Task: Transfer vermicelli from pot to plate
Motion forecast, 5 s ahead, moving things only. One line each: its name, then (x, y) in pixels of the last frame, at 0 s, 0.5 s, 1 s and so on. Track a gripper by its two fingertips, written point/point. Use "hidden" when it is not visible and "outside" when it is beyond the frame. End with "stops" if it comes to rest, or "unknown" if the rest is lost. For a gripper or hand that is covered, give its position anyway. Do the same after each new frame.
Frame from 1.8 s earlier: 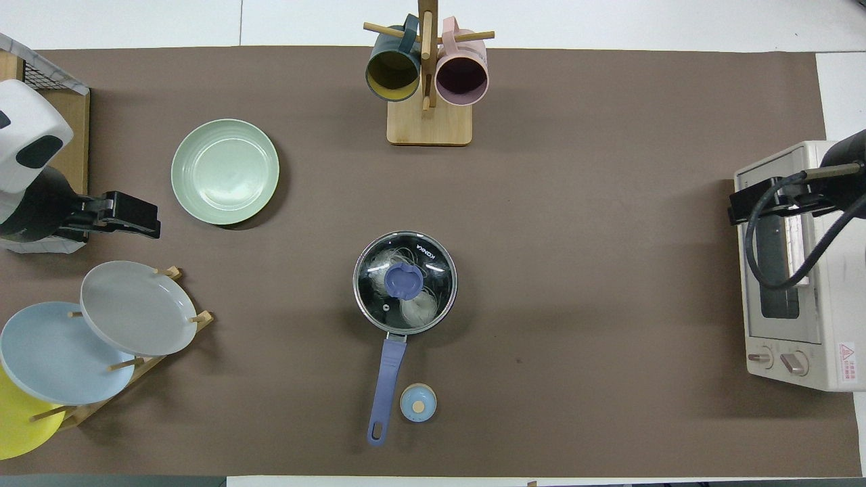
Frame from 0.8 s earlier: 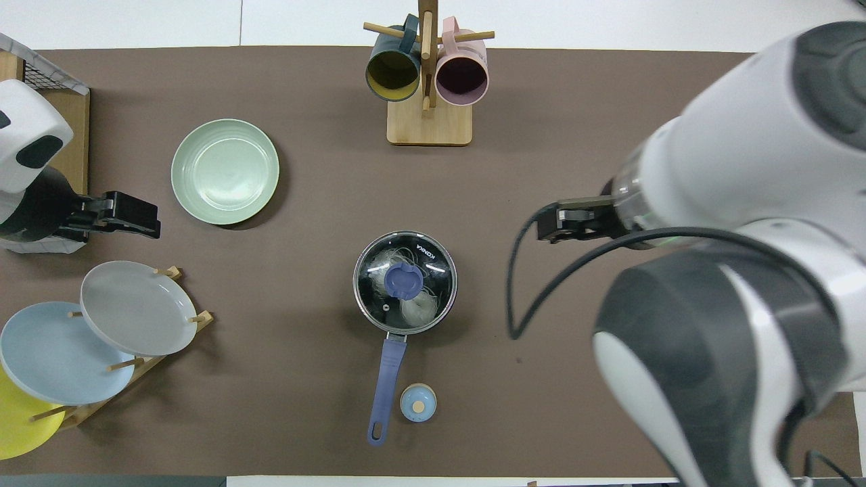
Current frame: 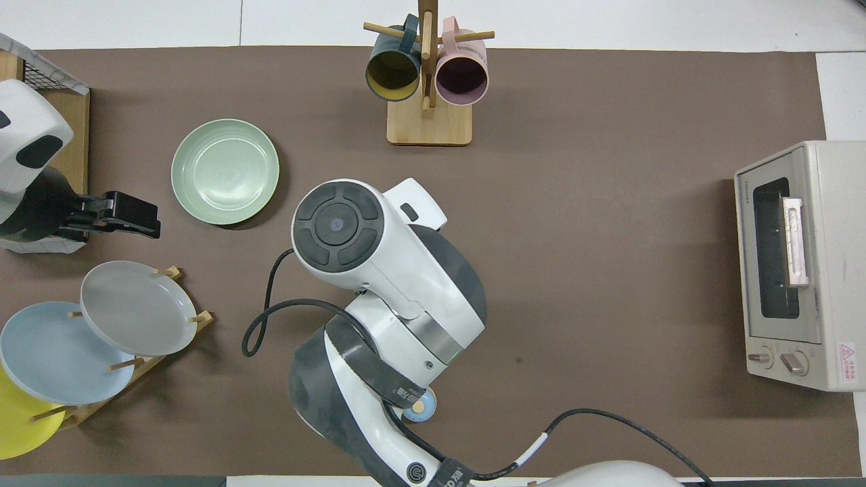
glass lid with blue knob: hidden hidden hidden hidden hidden hidden (552, 208) (605, 215) (619, 226) (618, 234) (616, 237)
left gripper: (158, 212)/(160, 233) (158, 212)/(160, 233) (158, 212)/(160, 233) (159, 212)/(160, 233) (160, 211)/(163, 232) (177, 210)/(179, 230) (250, 219)/(248, 237) (385, 248)/(381, 264) (418, 263)/(411, 283) (420, 271)/(412, 290) (420, 276)/(414, 289)
right gripper: (382, 264)/(401, 273) (386, 268)/(405, 277) (391, 272)/(410, 282) (394, 276)/(412, 285) (401, 272)/(415, 279) (436, 249)/(450, 255) (541, 206)/(554, 213) (610, 208)/(623, 215) (624, 219)/(638, 226) (621, 227)/(637, 235) (626, 220)/(638, 233)

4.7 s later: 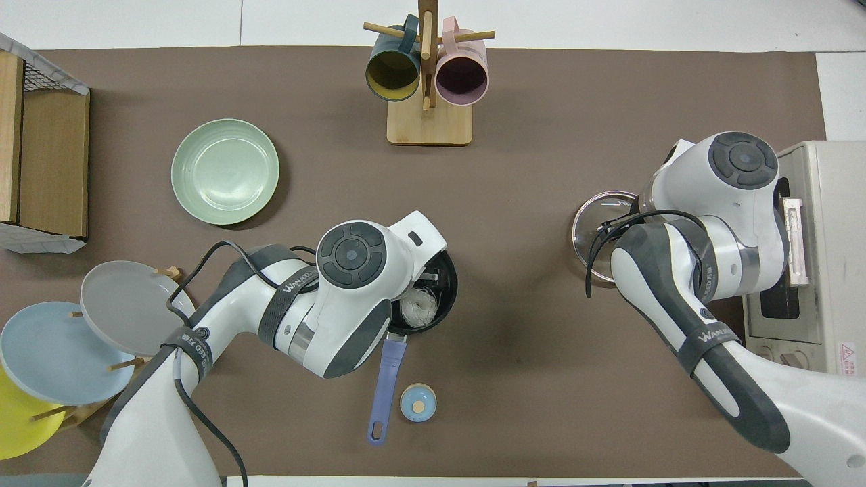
white vermicelli bundle: (405, 287) (408, 290) (408, 294) (389, 294) (305, 251) (226, 203) (215, 185) (219, 182) stops
left gripper: (421, 273)/(413, 291) (420, 277)/(414, 288) (421, 276)/(417, 284) (412, 259)/(411, 268) (312, 208)/(310, 219) (222, 167)/(221, 178) (210, 156)/(209, 167) (217, 156)/(216, 167) (221, 153)/(220, 163) (228, 148)/(227, 163) (208, 139)/(207, 156)
right gripper: (620, 230)/(636, 238) (629, 216)/(639, 230) (657, 211)/(662, 230) (722, 224)/(727, 246) (731, 231)/(735, 253) (731, 230)/(735, 254) (736, 225)/(739, 250) (744, 226)/(747, 252) (750, 226)/(753, 252) (753, 216)/(756, 241) (758, 210)/(760, 234)

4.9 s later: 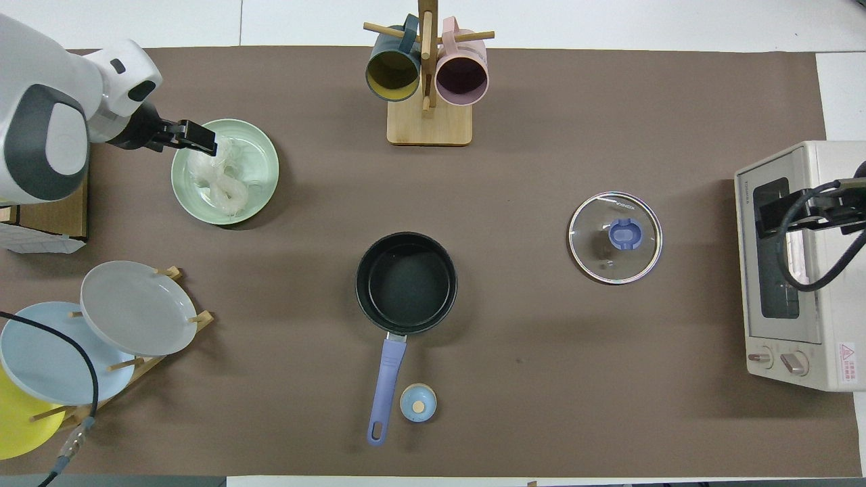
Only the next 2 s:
left gripper: (215, 137)/(214, 154) (165, 155)/(166, 173) (150, 210)/(152, 229) (139, 227)/(139, 246) (133, 218)/(133, 238)

